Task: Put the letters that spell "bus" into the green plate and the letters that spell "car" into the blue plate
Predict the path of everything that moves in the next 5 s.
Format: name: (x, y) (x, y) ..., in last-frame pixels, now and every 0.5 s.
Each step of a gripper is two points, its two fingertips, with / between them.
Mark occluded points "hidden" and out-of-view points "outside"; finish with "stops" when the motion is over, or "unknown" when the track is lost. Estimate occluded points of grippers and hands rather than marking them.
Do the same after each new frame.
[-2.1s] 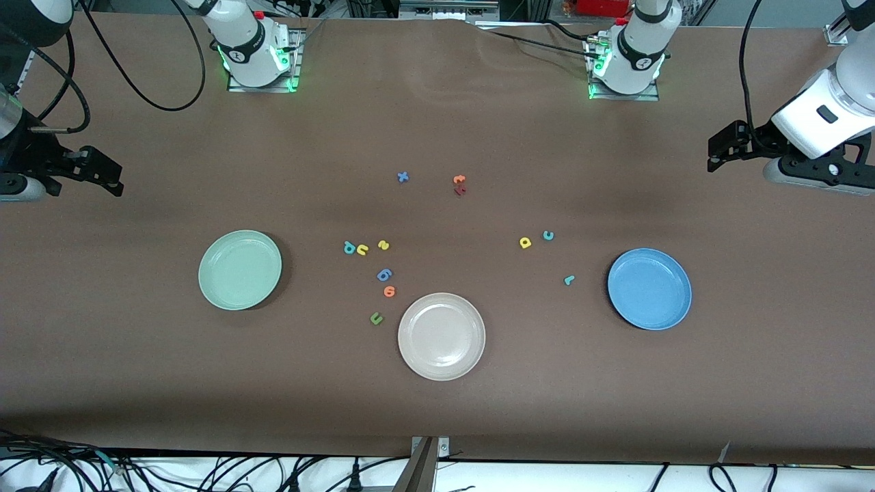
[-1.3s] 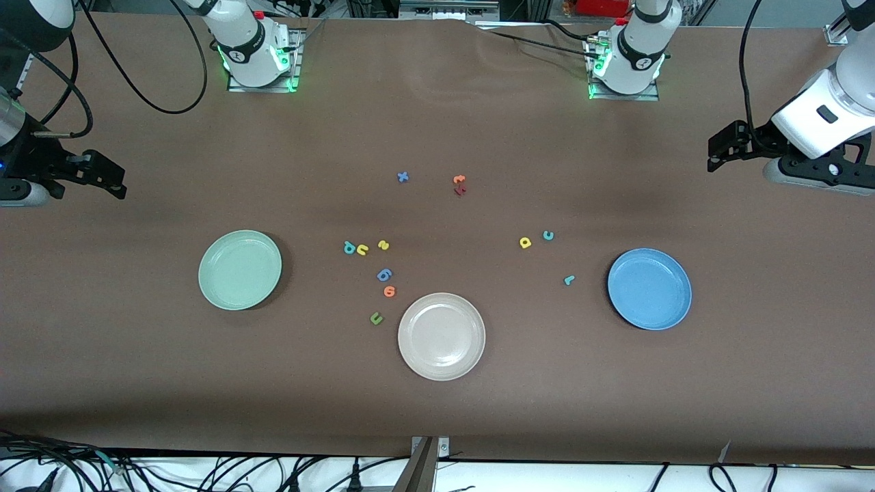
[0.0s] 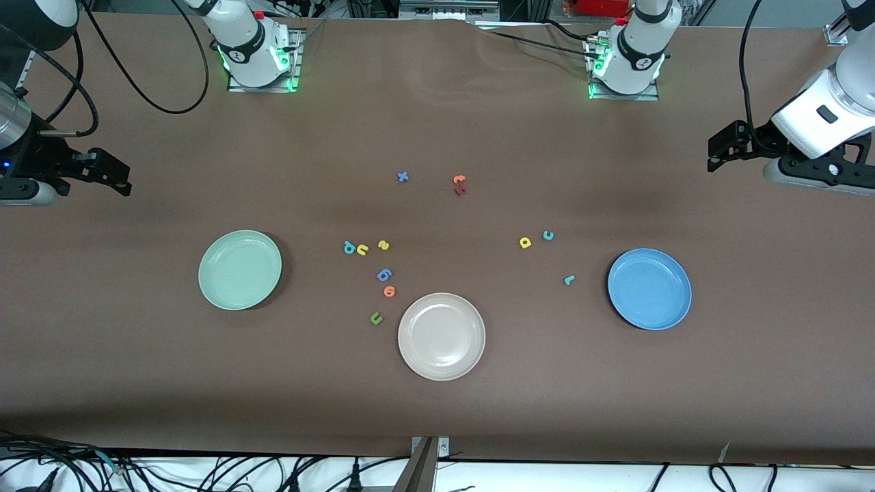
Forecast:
robot's left gripper: (711, 167)/(766, 175) (711, 167)/(766, 175) (711, 166)/(766, 175) (711, 167)/(766, 175) (711, 166)/(766, 175) (711, 167)/(766, 175) (710, 167)/(765, 176) (685, 180)/(736, 190) (625, 229)/(670, 242) (571, 255)/(609, 270) (548, 267)/(582, 280)

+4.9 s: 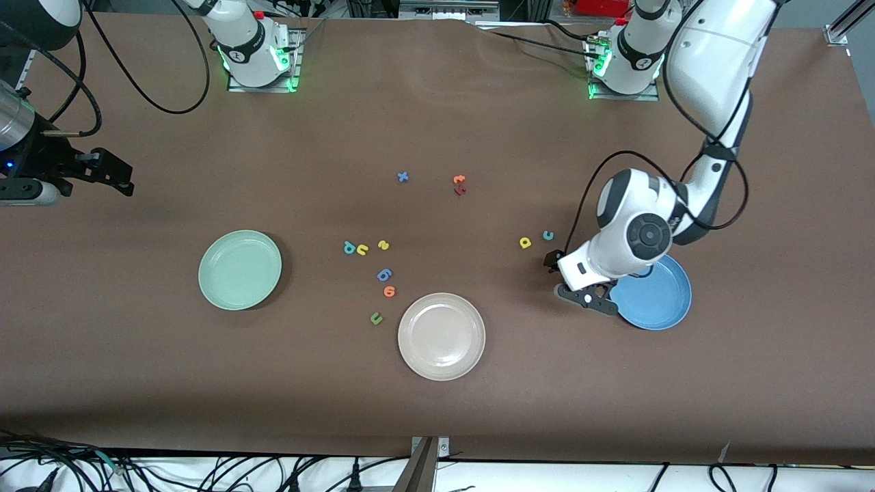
robot's left gripper: (552, 268)/(587, 281) (551, 267)/(581, 281) (558, 274)/(572, 280) (565, 278)/(571, 281) (619, 282)/(625, 285) (625, 278)/(646, 289) (574, 261)/(609, 276) (543, 241)/(577, 252) (536, 232)/(569, 241) (537, 230)/(565, 239) (544, 235)/(554, 237)
robot's right gripper: (74, 191)/(130, 191) (115, 205)/(168, 202) (201, 228)/(246, 226) (282, 225)/(322, 231) (308, 233)/(343, 242) (308, 245)/(343, 230) (325, 252)/(352, 230) (335, 257)/(357, 235) (342, 257)/(356, 243) (345, 255)/(354, 246) (322, 258)/(333, 250)

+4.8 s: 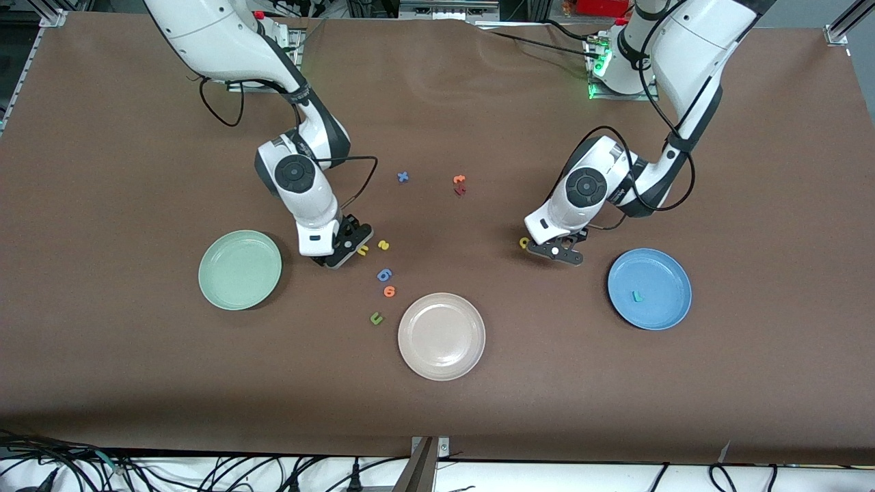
yellow letter u: (362, 249) (362, 249) (362, 249) (362, 249) (362, 249) (362, 249) (362, 249) (361, 250) (343, 253) (289, 261) hidden
robot's left gripper: (540, 232)/(560, 238) (547, 237)/(557, 239) (588, 247)/(599, 251) (636, 266)/(646, 271) (610, 260)/(638, 275) (546, 246)/(581, 256) (510, 241)/(545, 246) (508, 239)/(541, 242) (516, 242)/(530, 244) (522, 244)/(535, 245) (552, 250)/(565, 250)
robot's right gripper: (337, 258)/(347, 249) (286, 261)/(298, 253) (237, 267)/(250, 260) (231, 269)/(255, 257) (278, 257)/(313, 243) (328, 246)/(362, 243) (344, 249)/(372, 252) (356, 252)/(369, 253) (343, 256)/(354, 256) (282, 263)/(294, 262) (236, 270)/(252, 266)

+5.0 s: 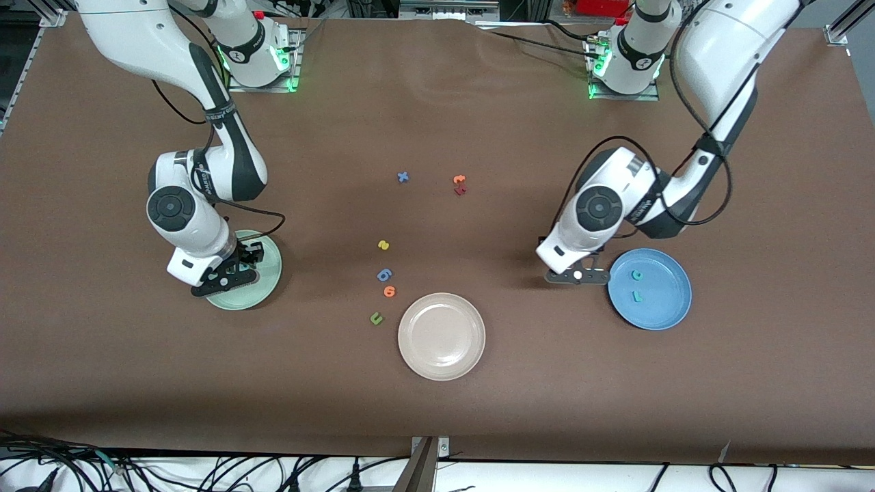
yellow letter s: (383, 245) (383, 245) (383, 245) (383, 245) (383, 245) (383, 245) (341, 253) (276, 258) (240, 262) (235, 263) (230, 264)
robot's left gripper: (555, 250)/(569, 251) (619, 262)/(633, 265) (616, 264)/(643, 269) (607, 264)/(646, 271) (642, 226)/(689, 230) (680, 182)/(737, 184) (686, 167)/(740, 175) (688, 161)/(742, 168) stops
robot's right gripper: (235, 270)/(252, 266) (247, 267)/(284, 259) (330, 244)/(365, 246) (365, 240)/(395, 249) (371, 242)/(397, 249) (382, 246)/(392, 248) (339, 255)/(350, 256) (262, 261)/(274, 259) (232, 262)/(253, 258) (189, 261)/(229, 256) (113, 228)/(162, 221)

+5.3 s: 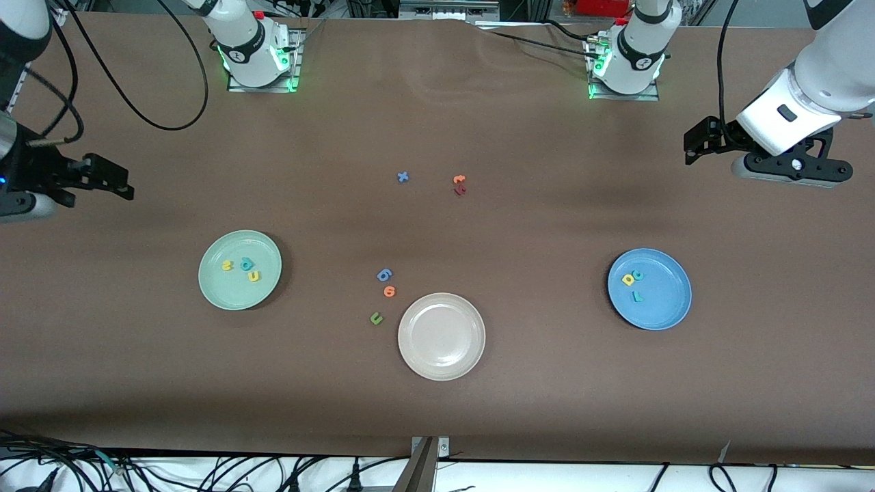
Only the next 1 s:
robot's right gripper: (79, 202)/(132, 196) (57, 183)/(116, 177) (93, 162)/(149, 161)

